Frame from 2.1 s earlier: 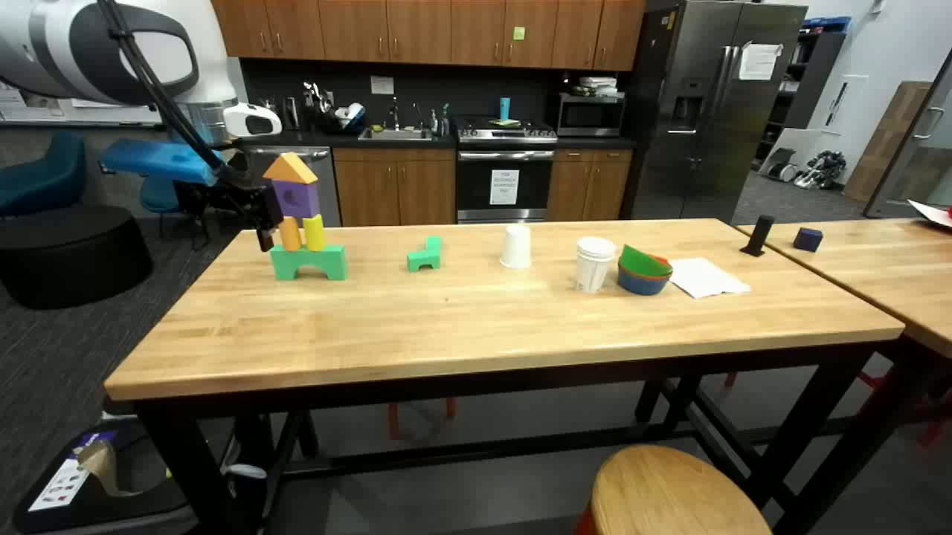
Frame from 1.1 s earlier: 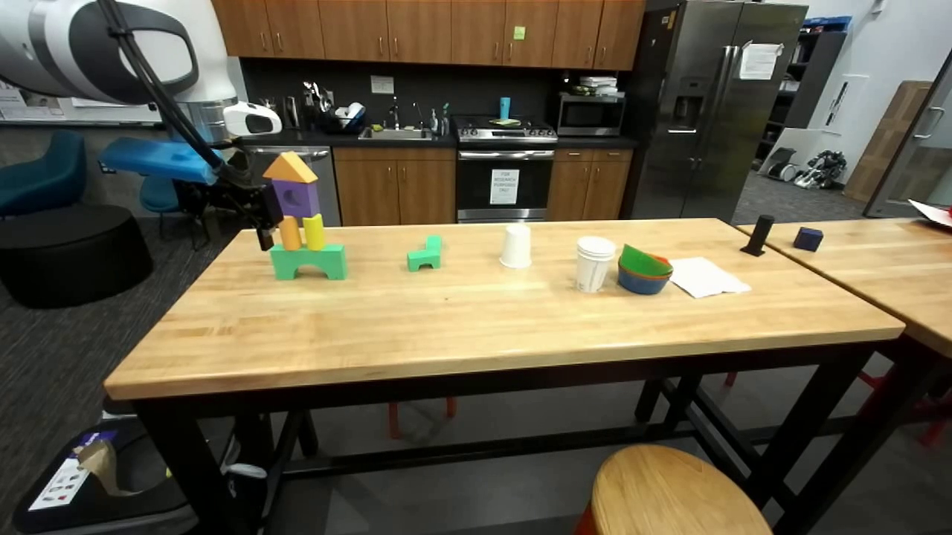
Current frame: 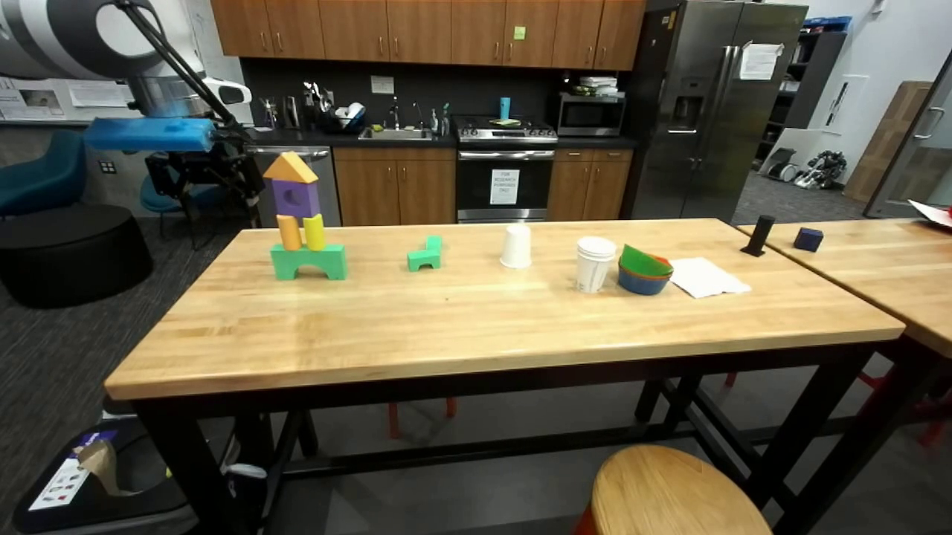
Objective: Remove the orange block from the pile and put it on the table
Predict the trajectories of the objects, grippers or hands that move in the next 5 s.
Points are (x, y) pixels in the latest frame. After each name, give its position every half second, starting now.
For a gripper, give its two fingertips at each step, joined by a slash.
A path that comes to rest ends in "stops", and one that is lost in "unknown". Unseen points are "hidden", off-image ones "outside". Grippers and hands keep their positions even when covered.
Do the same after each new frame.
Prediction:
gripper: (252, 221)/(199, 221) (251, 205)/(199, 206) (249, 194)/(198, 195) (249, 174)/(199, 176) (254, 163)/(207, 166) (245, 170)/(204, 170) (241, 171)/(201, 170) (241, 171)/(200, 170) (237, 171)/(197, 170) (241, 155)/(201, 155) (261, 145)/(221, 146)

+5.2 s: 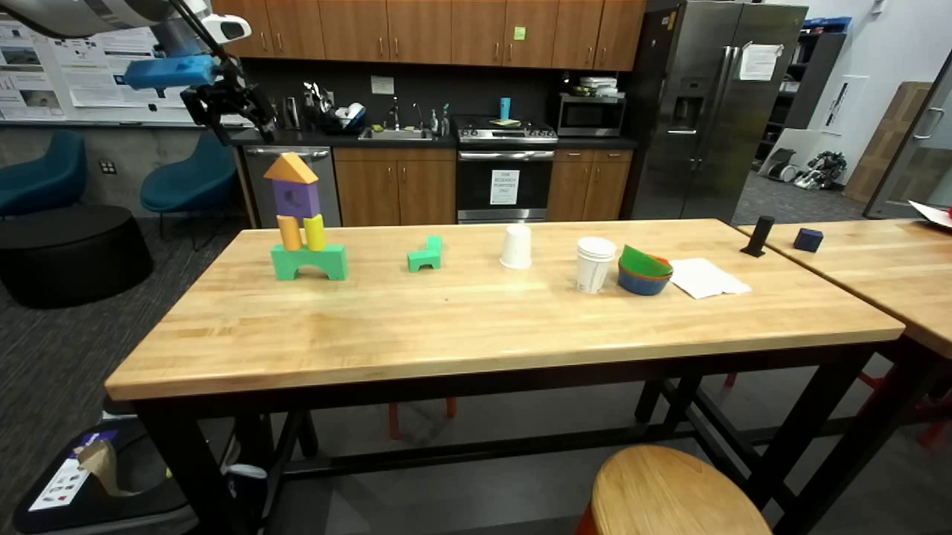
gripper: (270, 145)/(231, 146) (275, 145)/(236, 147) (280, 146)/(242, 148) (277, 156)/(238, 158) (272, 160)/(232, 161) (275, 163)/(234, 163) (277, 154)/(236, 155) (282, 151)/(241, 152) (292, 152)/(252, 153) (288, 157)/(247, 156) (287, 163)/(246, 162)

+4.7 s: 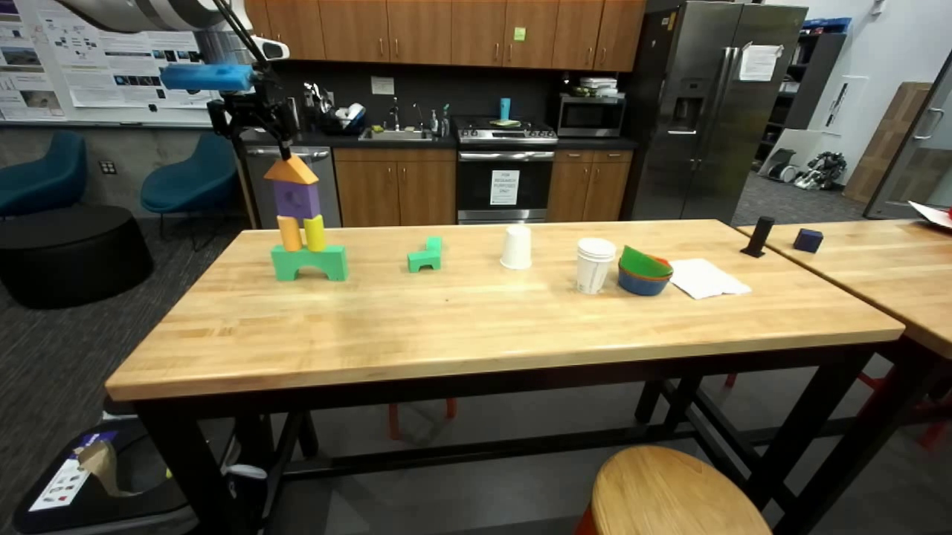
orange triangular block: (290, 169) (290, 169) (290, 169) (290, 169) (288, 169) (284, 167) (283, 166) (284, 166) (286, 157) (286, 121) (283, 101)
purple square block with hole: (297, 199) (297, 199) (297, 199) (297, 199) (296, 198) (292, 197) (292, 196) (292, 196) (308, 204) (364, 233) (388, 235)
gripper: (286, 161)/(245, 159) (286, 164)/(245, 162) (287, 163)/(246, 161) (289, 163)/(248, 162) (291, 161)/(251, 160) (283, 163)/(264, 162) (280, 160)/(271, 159) (279, 158)/(273, 158) (280, 154)/(278, 154) (276, 112)/(275, 112) (272, 90)/(271, 90)

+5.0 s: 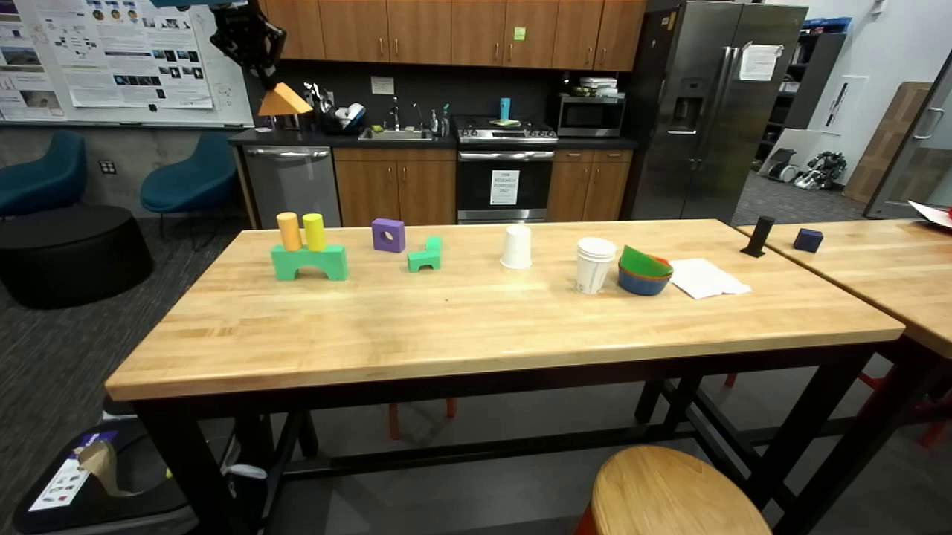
orange triangular block: (283, 101) (305, 112) (321, 144) (337, 178) (346, 208) (337, 232) (338, 244) (332, 263) (311, 298) (302, 312) (302, 312)
gripper: (272, 90)/(271, 90) (293, 100)/(292, 100) (314, 135)/(313, 135) (325, 170)/(325, 170) (337, 200)/(336, 200) (327, 221)/(326, 221) (327, 230)/(326, 230) stops

